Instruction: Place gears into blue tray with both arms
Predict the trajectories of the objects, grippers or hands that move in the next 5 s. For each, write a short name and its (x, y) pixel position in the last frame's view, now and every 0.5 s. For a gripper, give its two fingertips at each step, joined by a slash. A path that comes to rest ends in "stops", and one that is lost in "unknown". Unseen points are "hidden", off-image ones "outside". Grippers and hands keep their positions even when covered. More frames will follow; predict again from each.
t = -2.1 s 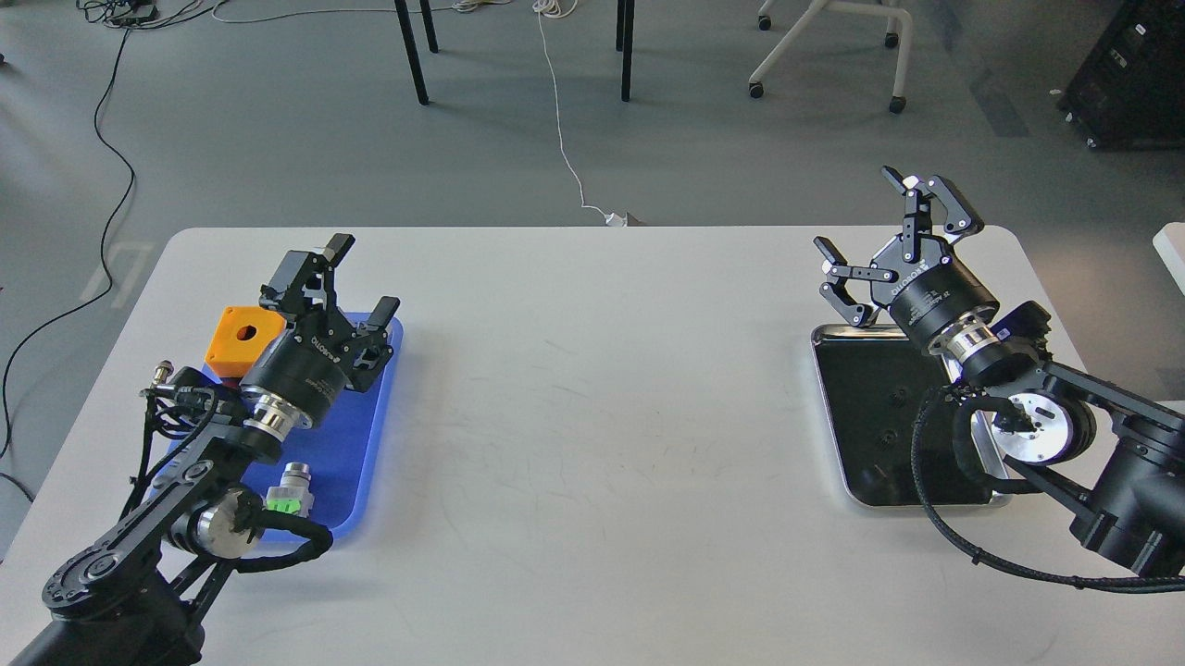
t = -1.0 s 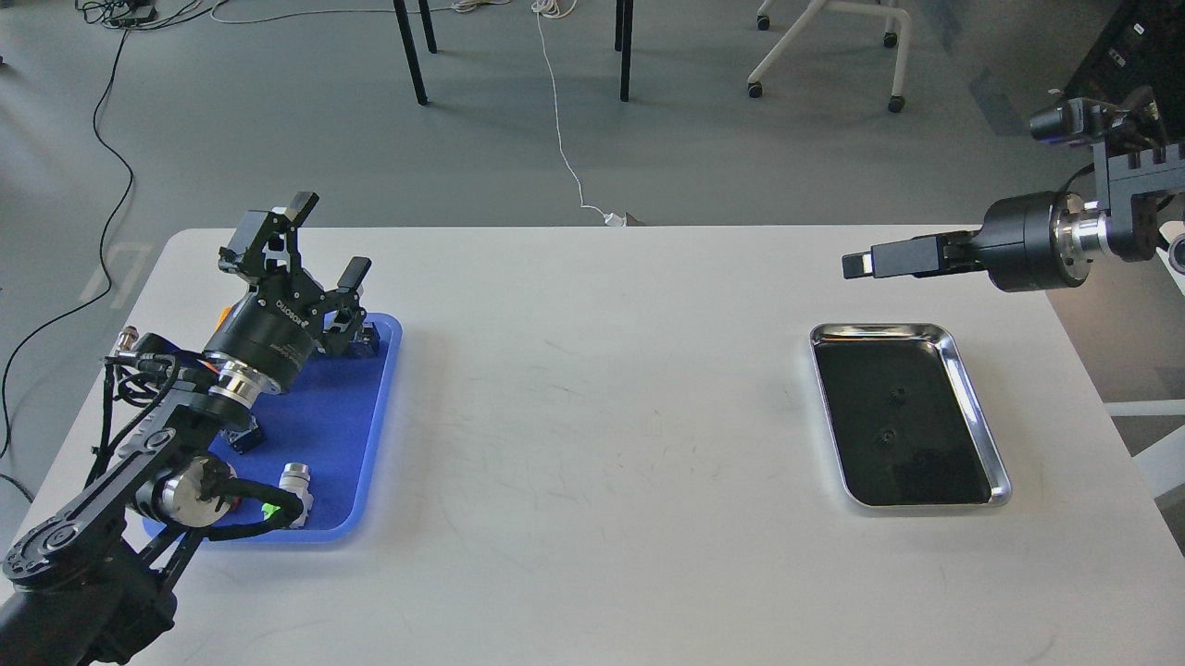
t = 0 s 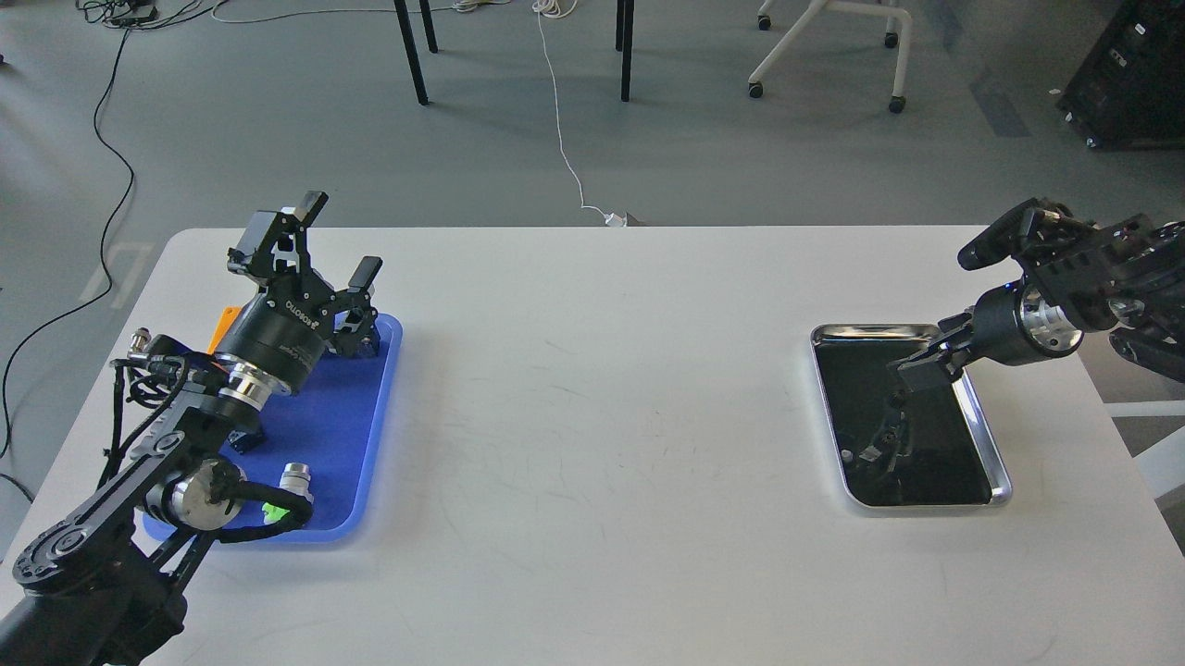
small black gear: (900, 394) hidden (900, 394) (900, 394) (900, 394) (899, 393) (877, 374) (725, 323) (614, 374) (615, 404) hidden
robot's right gripper: (898, 368)/(945, 329) (891, 385)/(932, 354) (891, 404)/(928, 376) (879, 402)/(914, 375) (881, 406)/(906, 386) (892, 405)/(901, 398) (872, 365)/(881, 358) (717, 323)/(726, 314) (607, 376)/(617, 366) (605, 401)/(616, 393) (587, 453)/(609, 437)

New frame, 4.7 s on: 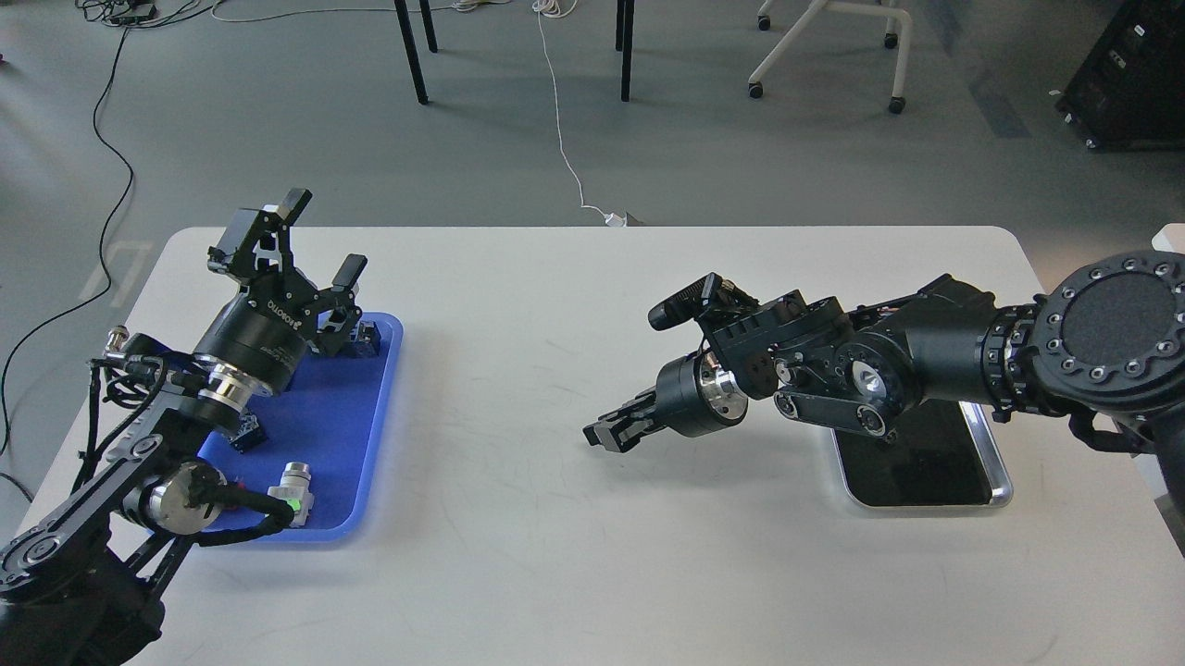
small black gear: (600, 435) hidden (596, 446) hidden hidden hidden (596, 446) (596, 446) (595, 447) (594, 447) (563, 412)
robot's left gripper: (301, 196)/(357, 255) (301, 196)/(357, 255) (295, 195)/(350, 255) (337, 190)/(382, 248) (643, 392)/(604, 363) (654, 446)/(624, 385) (637, 464)/(609, 410) (614, 466)/(592, 425) (605, 460)/(595, 441) (605, 458)/(600, 449) (599, 414)/(594, 405)
robot's right gripper: (593, 436)/(604, 427) (579, 455)/(617, 427) (492, 368)/(546, 358) (757, 178)/(738, 247) (940, 203)/(882, 266) (958, 230)/(899, 291) stops

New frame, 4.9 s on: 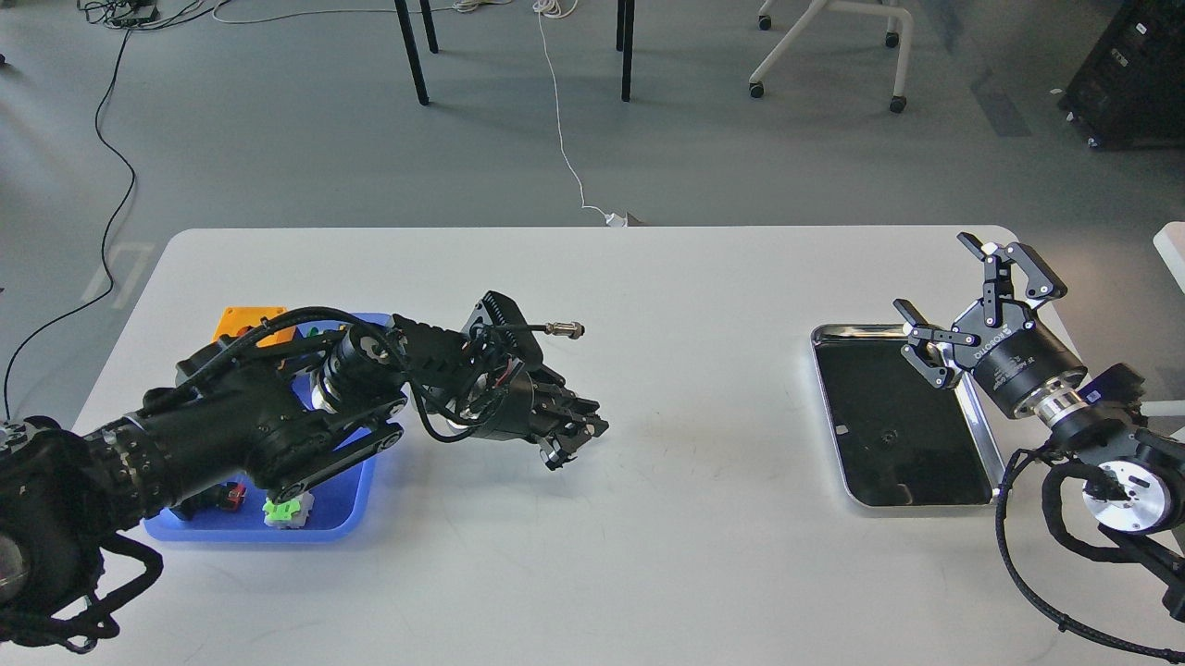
small black gear: (589, 420) (444, 373) (348, 378) (325, 413) (324, 414) hidden (324, 414) stops
robot's left gripper: (602, 426)/(597, 417) (489, 343)/(484, 334) (355, 380)/(348, 371) (342, 414)/(331, 402) (341, 428)/(303, 390) (426, 311)/(379, 287) (332, 154)/(382, 217) (295, 185)/(349, 244) stops
robot's right gripper: (961, 237)/(902, 297) (962, 235)/(901, 296) (956, 236)/(896, 296) (956, 236)/(896, 296) (957, 235)/(897, 296) (961, 233)/(900, 294) (958, 231)/(898, 292) (881, 260)/(895, 310) (898, 406)/(946, 367) (887, 443)/(919, 404) (881, 456)/(909, 421)

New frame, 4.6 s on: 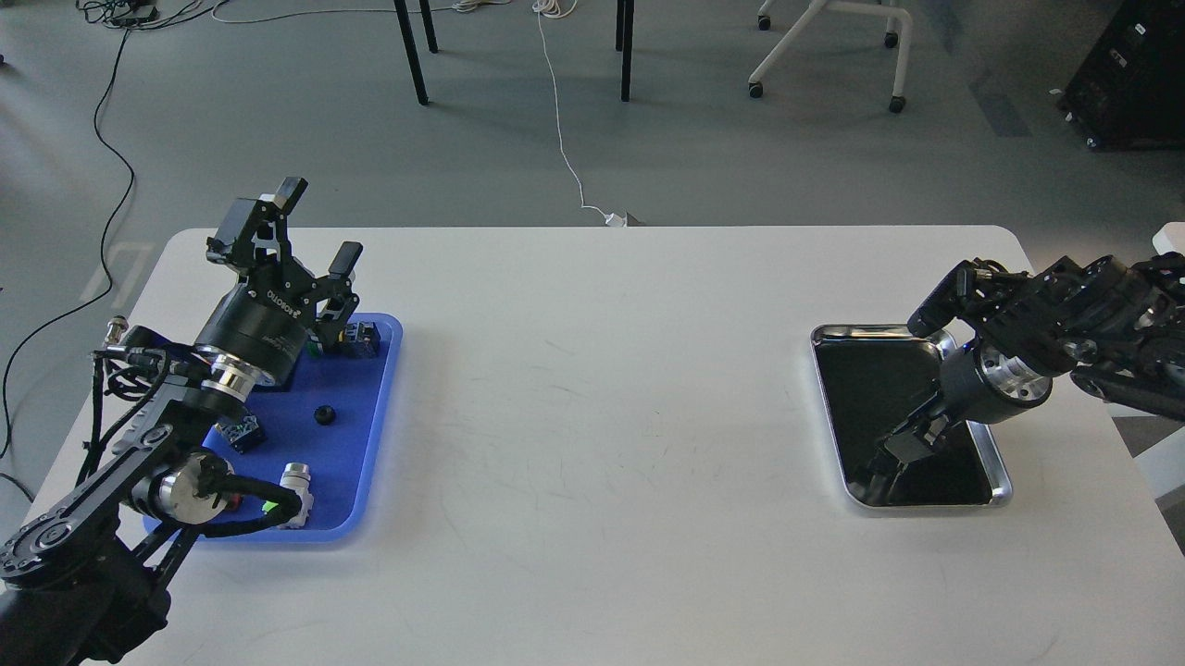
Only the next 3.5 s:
small black gear: hidden hidden hidden (889, 440) (797, 379) (659, 410) (603, 443) (613, 449)
robot's right gripper: (886, 447)/(917, 408) (873, 454)/(899, 424) (873, 456)/(894, 433) (882, 450)/(890, 440) (821, 376)/(831, 365) (647, 415)/(656, 403) (588, 447)/(598, 433) (597, 458)/(615, 432)

